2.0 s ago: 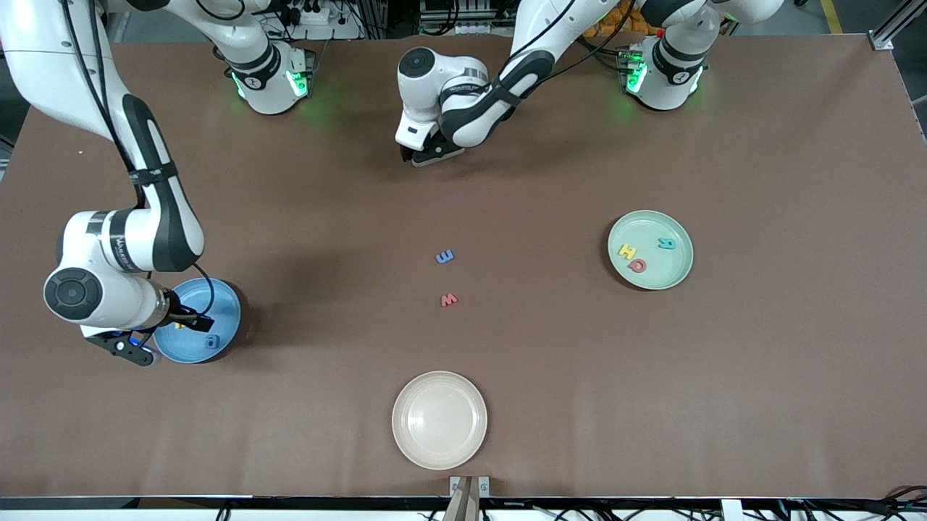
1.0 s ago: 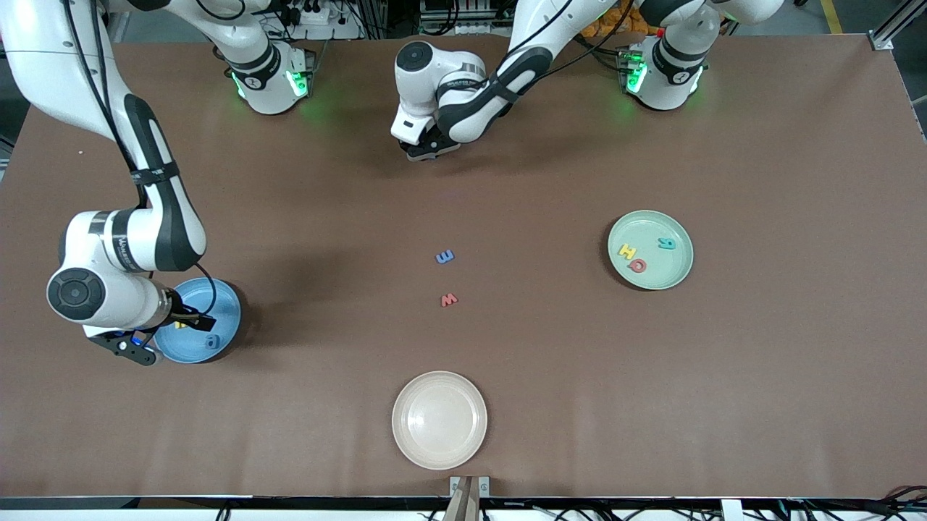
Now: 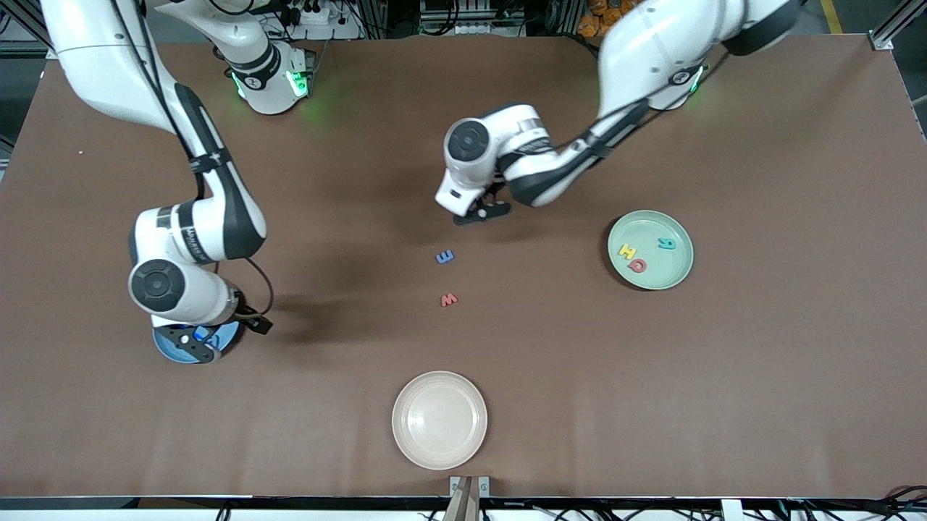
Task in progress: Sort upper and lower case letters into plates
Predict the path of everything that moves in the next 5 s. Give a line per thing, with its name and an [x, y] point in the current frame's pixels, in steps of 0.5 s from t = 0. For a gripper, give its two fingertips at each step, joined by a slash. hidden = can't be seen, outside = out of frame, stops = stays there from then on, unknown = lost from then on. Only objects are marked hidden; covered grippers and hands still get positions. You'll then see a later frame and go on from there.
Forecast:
robot's left gripper: [466, 198]/[480, 195] [528, 205]/[544, 204] [634, 226]/[649, 230] [656, 225]/[670, 229] [646, 224]/[673, 231] [666, 253]/[709, 260] [732, 285]/[785, 290] [802, 244]/[868, 247] [782, 219]/[840, 221] [790, 212]/[847, 212] [804, 207]/[864, 205]
robot's right gripper: [227, 299]/[260, 322] [327, 274]/[353, 303] [382, 272]/[400, 305] [424, 283]/[439, 317] [439, 284]/[452, 319] [440, 282]/[452, 316] [440, 282]/[451, 316] [444, 278]/[456, 312] [442, 280]/[454, 313] [443, 294]/[450, 310] [433, 308]/[437, 318]

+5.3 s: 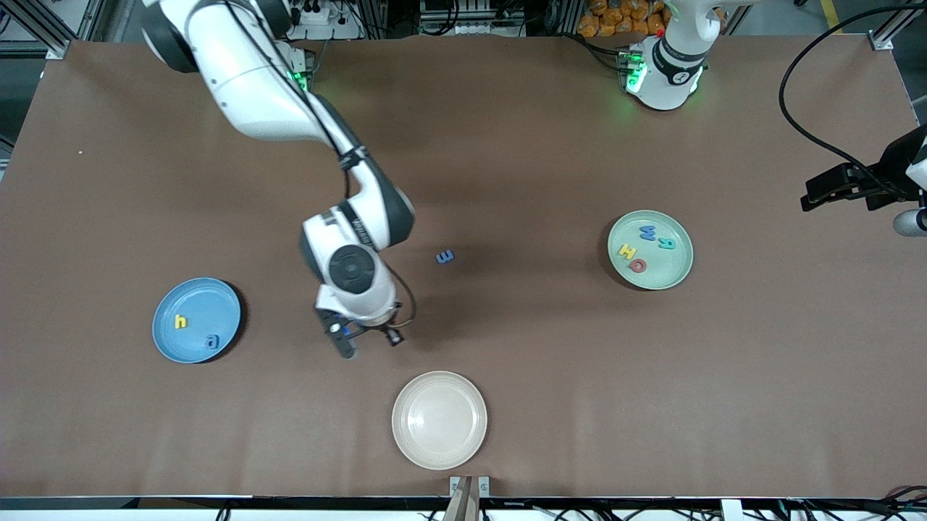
robot's right gripper: [379, 321]/[385, 330] [252, 319]/[262, 327] [183, 318]/[198, 325] [197, 302]/[235, 320] [295, 286]/[329, 310] [370, 277]/[396, 305] [411, 265]/[431, 295] [430, 250]/[446, 282] [435, 247]/[449, 278] stops

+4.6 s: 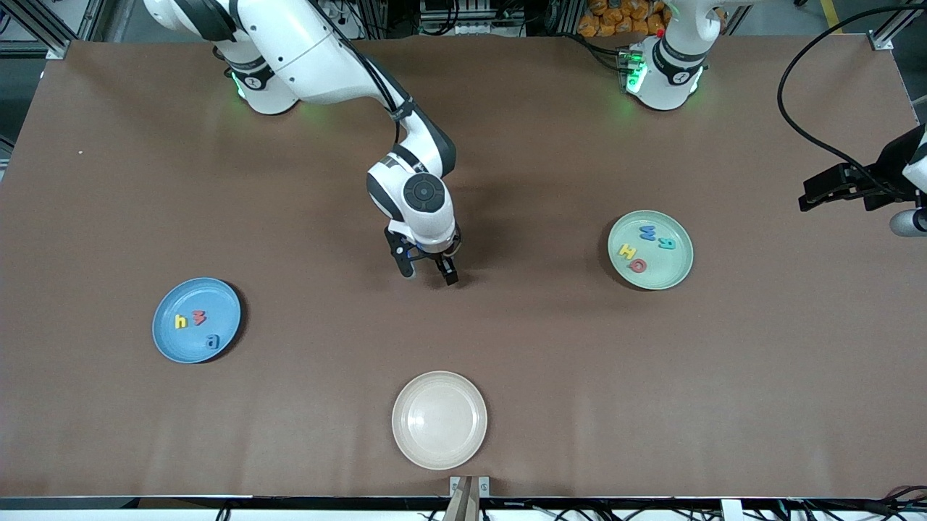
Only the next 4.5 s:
blue lowercase letter m: hidden [445, 256] [445, 256] hidden hidden hidden hidden [222, 326] stops
robot's right gripper: [433, 246]/[448, 277] [439, 248]/[450, 271] [442, 254]/[447, 262] [384, 278]/[390, 287] [294, 302]/[303, 309] [215, 310]/[226, 316] [181, 310]/[196, 317] [149, 282]/[192, 290] [135, 244]/[184, 248] [68, 218]/[129, 220]

